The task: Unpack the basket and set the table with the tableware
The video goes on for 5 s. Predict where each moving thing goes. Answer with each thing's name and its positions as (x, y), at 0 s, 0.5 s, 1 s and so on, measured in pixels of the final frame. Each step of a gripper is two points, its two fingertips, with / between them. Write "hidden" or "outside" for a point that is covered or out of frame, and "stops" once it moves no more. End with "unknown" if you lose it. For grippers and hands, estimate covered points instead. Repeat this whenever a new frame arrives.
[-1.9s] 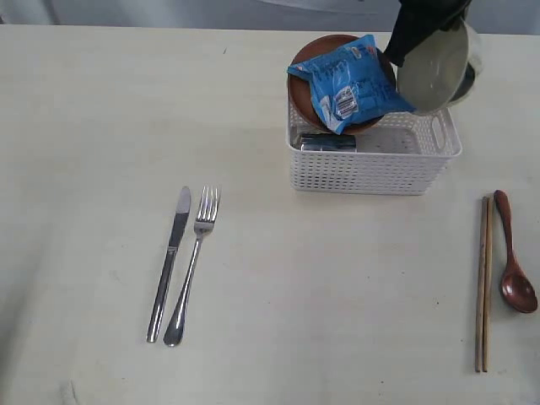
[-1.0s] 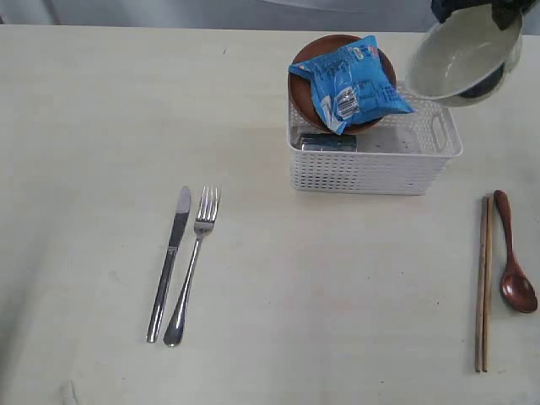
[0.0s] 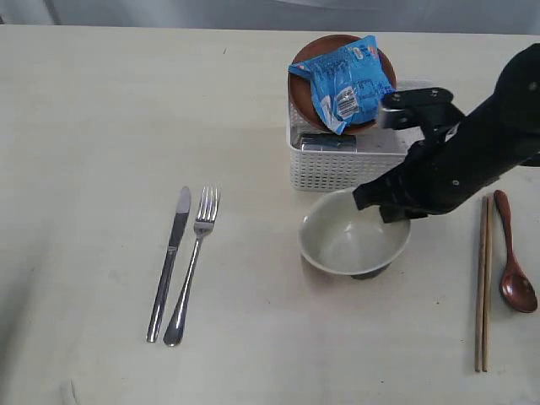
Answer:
pale ceramic bowl: (355, 234) (340, 236) (345, 244) (350, 253) (353, 259) stops
dark red wooden spoon: (513, 256) (513, 256) (513, 256) (513, 256) (513, 256) (513, 256) (514, 254) (522, 244) (529, 234) (401, 206) (321, 203)
wooden chopstick: (481, 284) (481, 284) (481, 284) (481, 284) (481, 284) (481, 284) (479, 284) (468, 284) (457, 283) (454, 283) (451, 283)
robot's right gripper: (368, 271)/(372, 269) (351, 280)/(358, 275) (366, 320)/(384, 305) (378, 337)/(396, 320) (450, 261)/(485, 239) (512, 262)/outside (498, 271)/(522, 266) (499, 281)/(507, 279) (504, 254)/(513, 252) (392, 197)/(399, 193) (273, 293)/(277, 284)

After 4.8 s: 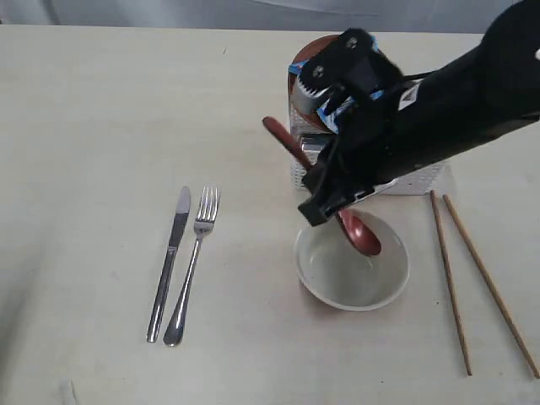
dark red wooden spoon: (325, 189) (316, 223) (321, 238) (324, 242) stops
wooden chopstick: (492, 286) (492, 286) (492, 286) (492, 286) (492, 286) (492, 286) (492, 286) (499, 285) (488, 281) (420, 287) (352, 293)
robot's right gripper: (282, 252)/(287, 244) (274, 300)/(278, 291) (270, 312)/(284, 279) (348, 269)/(373, 246) (460, 292)/(490, 280) (444, 287)/(472, 276) (443, 294)/(470, 282) (460, 295)/(465, 292) (479, 273)/(485, 271) (377, 309)/(383, 306) (301, 293)/(306, 292)

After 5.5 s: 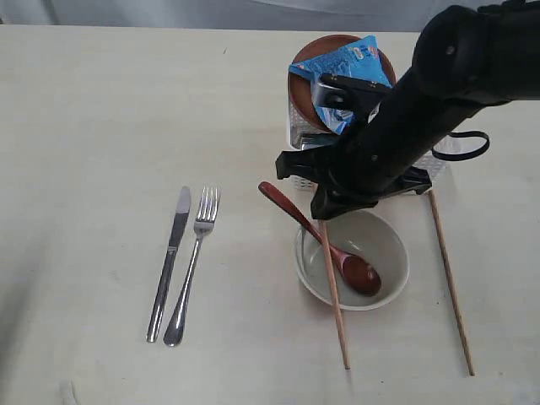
robot's right gripper: (292, 280)/(298, 279) (293, 286)/(299, 286) (279, 287)/(311, 284) (323, 251)/(356, 244) (445, 286)/(479, 282) (433, 312)/(465, 307) (436, 309)/(443, 307) (441, 305)/(441, 305) (441, 297)/(459, 290) (425, 323)/(453, 308) (426, 321)/(430, 318)

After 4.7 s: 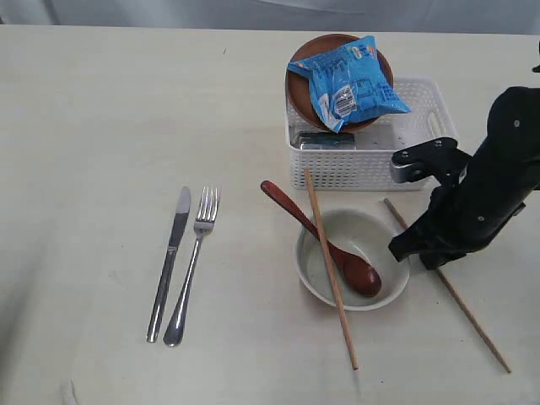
wooden chopstick: (332, 269) (332, 269) (332, 269) (332, 269) (332, 269) (332, 269) (331, 270) (328, 272) (323, 274) stops
wooden chopstick: (448, 285) (458, 283) (421, 267) (376, 258) (353, 252) (348, 262) stops
robot's right gripper: (420, 318)/(427, 313) (430, 312)/(433, 309) (400, 293)/(404, 291) (352, 289)/(356, 288) (326, 287)/(330, 287) (321, 301)/(325, 301) (321, 305)/(325, 304) (300, 293)/(330, 288) (317, 331)/(350, 310) (292, 307)/(337, 285) (292, 336)/(339, 306)

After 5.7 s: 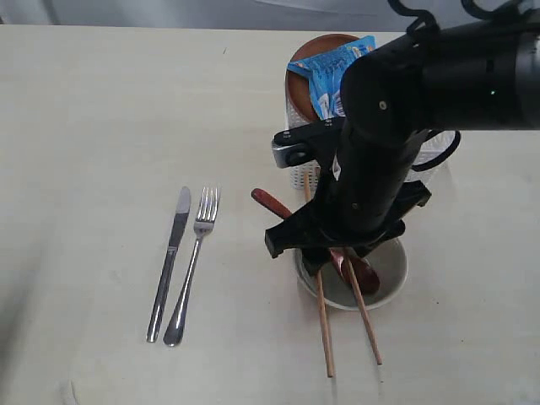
wooden chopstick: (319, 275) (321, 275) (324, 274) (338, 267) stops
blue snack bag: (348, 84) (348, 84) (348, 84) (348, 84) (348, 84) (348, 84) (348, 84) (348, 84) (348, 84) (343, 83) (336, 83)
robot's right gripper: (289, 352)/(339, 319) (292, 351)/(337, 321) (295, 351)/(339, 319) (309, 340)/(331, 323) (302, 346)/(324, 331) (300, 344)/(325, 333) (285, 343)/(332, 320) (293, 216)/(340, 187) (389, 110)/(434, 110) (321, 112)/(353, 117) (302, 125)/(333, 126)

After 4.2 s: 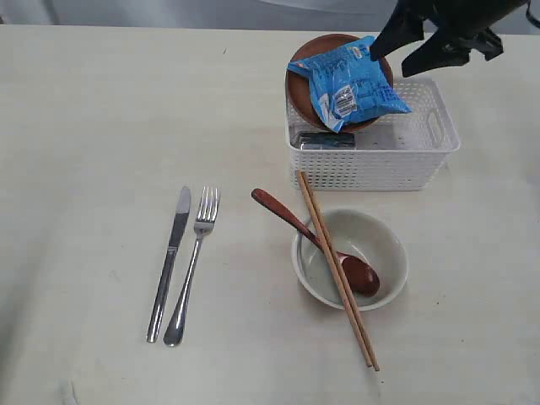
blue snack bag: (348, 84) (340, 83) (334, 85) (332, 87) (332, 87) (332, 89) (326, 87) (333, 57) (411, 24) (504, 96) (534, 158)
brown round plate: (339, 83) (339, 83) (339, 83) (339, 83) (339, 83) (339, 82) (343, 99) stops
robot's right gripper: (328, 106)/(362, 117) (310, 125)/(341, 127) (316, 128)/(327, 127) (318, 125)/(328, 123) (281, 140)/(326, 125) (288, 145)/(328, 133) (310, 152)/(311, 152) (312, 124)/(313, 124) (354, 77)/(354, 77) outside (529, 178)/outside

